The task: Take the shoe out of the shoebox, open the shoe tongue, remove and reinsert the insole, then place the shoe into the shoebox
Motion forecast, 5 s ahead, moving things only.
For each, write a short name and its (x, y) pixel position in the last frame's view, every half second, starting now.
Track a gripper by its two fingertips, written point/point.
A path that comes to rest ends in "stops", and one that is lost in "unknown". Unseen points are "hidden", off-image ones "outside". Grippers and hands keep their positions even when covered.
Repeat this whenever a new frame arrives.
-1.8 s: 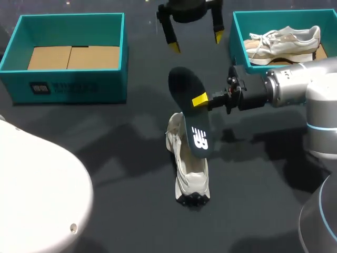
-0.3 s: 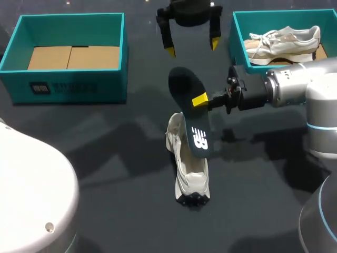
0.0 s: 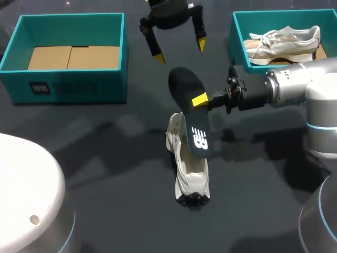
black insole with white logo: (192, 111) (192, 111) (192, 111) (192, 111) (192, 111) (192, 111) (187, 113) (183, 113) (180, 113) (178, 113) (177, 115)
robot's left gripper: (198, 50)/(166, 62) (193, 49)/(164, 67) (180, 54)/(154, 75) (171, 65)/(149, 89) (157, 72)/(142, 98) (159, 76)/(150, 101) (166, 81)/(160, 106) (175, 90)/(172, 99) (178, 95)/(176, 100) (181, 97)/(180, 100) (183, 98)/(182, 99)
robot's right gripper: (192, 104)/(192, 105) (192, 104)/(192, 105) (192, 104)/(192, 105) (192, 104)/(192, 105) (192, 104)/(192, 105) (192, 104)/(192, 105) (188, 105)/(188, 106) (184, 106)/(184, 107) (180, 106)/(180, 107) stops

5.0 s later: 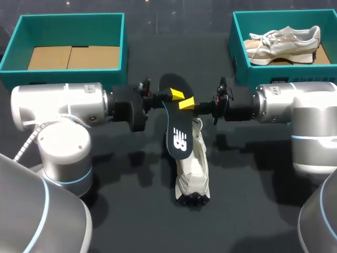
black insole with white logo: (177, 115) (178, 116) (168, 122) (163, 132) (158, 141) (152, 149) (162, 171) (168, 177) (172, 181) (177, 186) (180, 187)
robot's left gripper: (183, 98)/(182, 99) (184, 99)/(183, 101) (174, 104)/(174, 105) (172, 123)/(171, 124) (171, 124)/(170, 125) (168, 132)/(167, 134) (180, 155)/(179, 157) (185, 162)/(184, 164) (190, 172)/(189, 174) (193, 178)/(192, 180) (192, 178)/(191, 180)
robot's right gripper: (179, 107)/(179, 108) (181, 107)/(181, 112) (207, 105)/(205, 120) (226, 127)/(222, 132) (230, 134)/(226, 135) (238, 147)/(234, 138) (248, 160)/(241, 143) (250, 170)/(242, 149) (237, 179)/(227, 156) (230, 177)/(220, 151) (225, 179)/(216, 153)

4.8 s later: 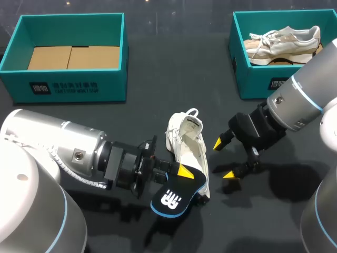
black insole with white logo: (180, 188) (182, 185) (184, 181) (188, 175) (191, 172) (191, 170) (191, 167) (192, 165) (193, 164) (194, 162) (194, 161)
robot's left gripper: (192, 180)/(192, 182) (193, 175)/(192, 177) (192, 174)/(192, 177) (198, 170)/(198, 172) (202, 168)/(202, 170) (202, 167)/(202, 169) (202, 164)/(202, 167) (200, 162)/(201, 164) (203, 162)/(203, 165) (202, 161)/(202, 163) (202, 158)/(202, 160)
robot's right gripper: (225, 179)/(216, 153) (219, 181)/(211, 154) (217, 180)/(211, 154) (216, 183)/(211, 156) (215, 183)/(210, 157) (211, 185)/(208, 159) (210, 187)/(207, 160) stops

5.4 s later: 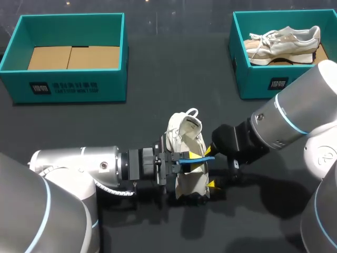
black insole with white logo: (195, 162) (194, 162) (193, 161) (192, 159) (191, 162) (190, 162) (190, 160) (189, 160) (188, 157) stops

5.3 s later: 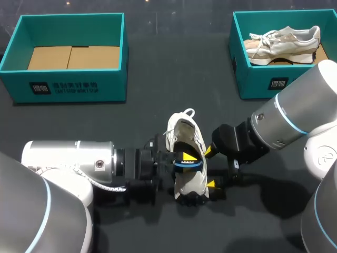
robot's left gripper: (196, 162)/(196, 164) (196, 160)/(196, 162) (198, 156)/(198, 166) (196, 160)/(196, 166) (195, 161)/(195, 163) (198, 159)/(198, 163) (197, 157)/(196, 169) (194, 162)/(194, 164) (197, 160)/(197, 165) (196, 155)/(195, 171) (193, 165)/(193, 167)

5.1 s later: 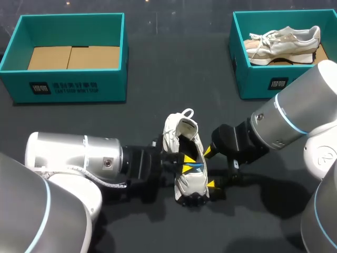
robot's left gripper: (193, 164)/(193, 166) (197, 160)/(197, 166) (195, 157)/(194, 168) (194, 166)/(194, 167) (196, 158)/(194, 167) (188, 160)/(186, 170) (174, 161)/(170, 171) (153, 158)/(148, 166) (126, 146)/(126, 146) (123, 141)/(123, 141) (109, 134)/(109, 134)
robot's right gripper: (208, 187)/(206, 161) (208, 187)/(206, 161) (208, 187)/(206, 161) (208, 187)/(206, 161) (208, 187)/(206, 161) (209, 187)/(207, 160) (233, 184)/(229, 158) (253, 177)/(248, 152) (258, 176)/(253, 151) (257, 176)/(252, 151) (259, 174)/(255, 150)

